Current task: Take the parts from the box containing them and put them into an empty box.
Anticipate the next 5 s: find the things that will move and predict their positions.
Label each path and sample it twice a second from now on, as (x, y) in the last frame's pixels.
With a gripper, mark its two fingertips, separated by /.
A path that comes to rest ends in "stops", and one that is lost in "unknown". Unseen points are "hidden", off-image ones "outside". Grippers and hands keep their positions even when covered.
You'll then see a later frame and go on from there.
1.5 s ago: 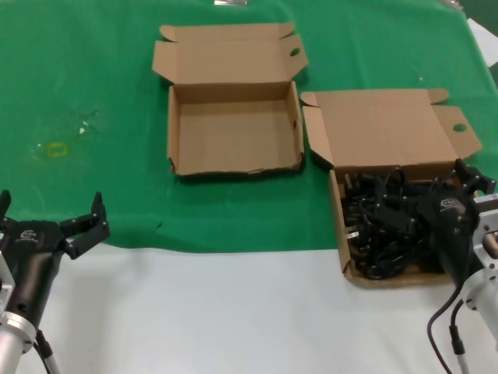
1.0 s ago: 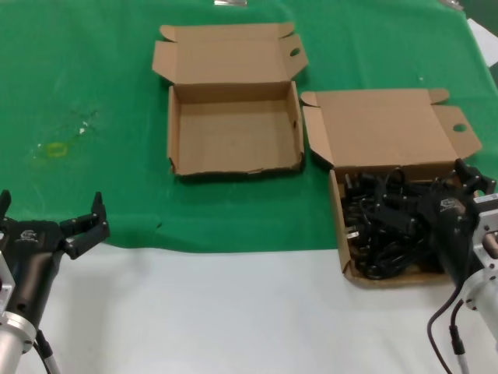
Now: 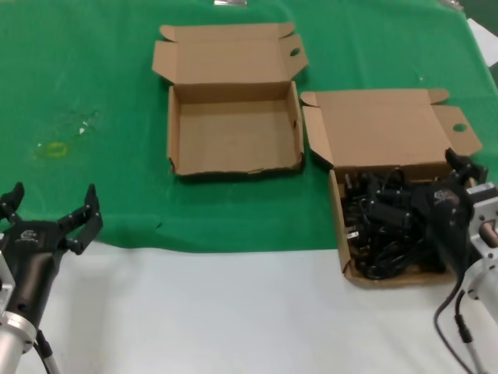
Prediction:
black bundled power cord: (403, 209) (403, 209) (403, 209) (403, 209) (403, 209) (403, 209) (403, 209) (403, 207) (404, 205) (376, 169) (332, 136)
robot's left gripper: (13, 194)/(87, 192) (33, 188)/(72, 187) (45, 185)/(62, 185) (51, 185)/(56, 185) stops
robot's right gripper: (372, 177)/(447, 154) (354, 191)/(413, 140) (386, 239)/(409, 166) (433, 231)/(428, 155) (426, 240)/(415, 166) (421, 238)/(411, 174) (416, 236)/(410, 193) (409, 216)/(406, 195) (413, 212)/(411, 201) (401, 175)/(400, 164) (335, 142)/(335, 131)

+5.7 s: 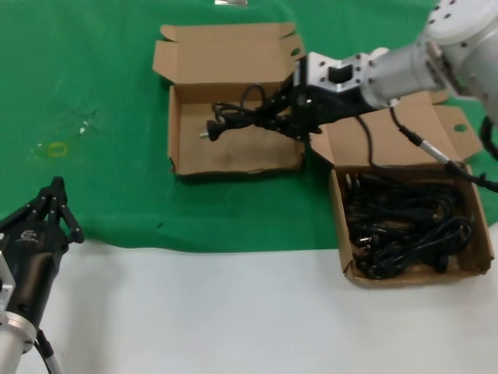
black bundled power cord: (260, 115) (243, 108) (239, 115) (239, 131) (240, 139) stops
robot's left gripper: (51, 185)/(56, 185) (51, 185)/(56, 185) (51, 185)/(56, 185) (51, 185)/(56, 185) (50, 185)/(57, 185) (46, 185)/(61, 185) (31, 188)/(74, 187) (15, 193)/(86, 192) (5, 198)/(93, 195) stops
robot's right gripper: (262, 121)/(262, 111) (240, 115)/(240, 105) (234, 123)/(234, 113) (237, 126)/(237, 114) (239, 129)/(241, 100) (224, 161)/(231, 111) (196, 200)/(222, 140) (202, 206)/(246, 153) (247, 197)/(305, 159) (324, 187)/(394, 165) (370, 183)/(445, 167)

